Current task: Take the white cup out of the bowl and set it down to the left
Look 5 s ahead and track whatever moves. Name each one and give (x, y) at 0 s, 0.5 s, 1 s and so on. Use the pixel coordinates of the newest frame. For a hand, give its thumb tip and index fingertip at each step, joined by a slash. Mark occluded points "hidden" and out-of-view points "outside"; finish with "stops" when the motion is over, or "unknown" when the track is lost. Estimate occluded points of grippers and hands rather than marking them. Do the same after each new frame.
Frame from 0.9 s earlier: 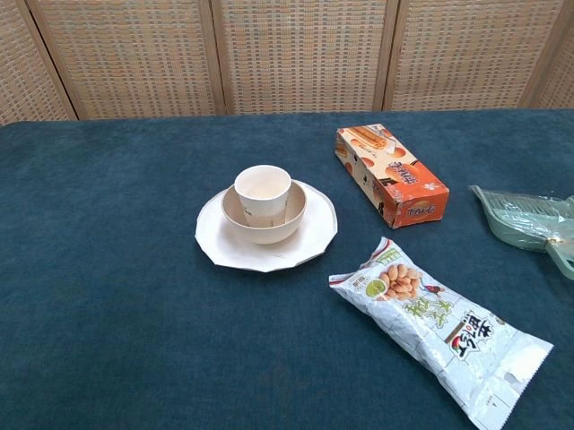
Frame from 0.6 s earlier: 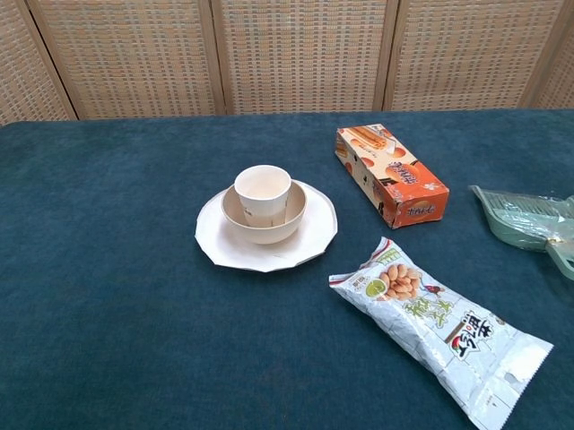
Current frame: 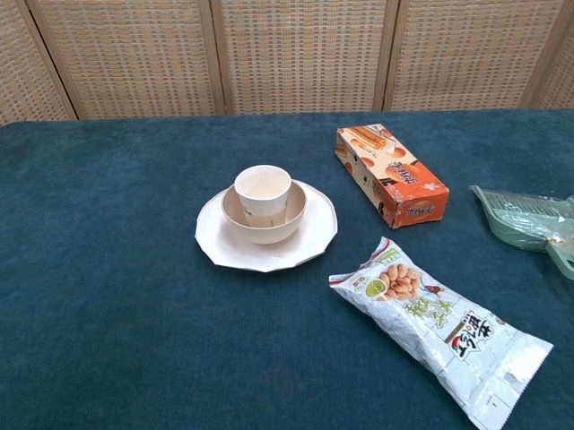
white paper cup: (264, 200) (264, 200) (264, 200) (269, 198) (268, 201) (271, 176) (165, 162) (95, 191) (84, 210) stops
five-fingered robot hand: outside (19, 180)/(59, 120) (134, 180)/(181, 112) (235, 197)/(272, 143) (256, 212)/(283, 172) (260, 182)/(282, 146) (152, 168)/(174, 131) (81, 196)/(107, 162) (60, 217)/(97, 173) (49, 212)/(100, 140) outside

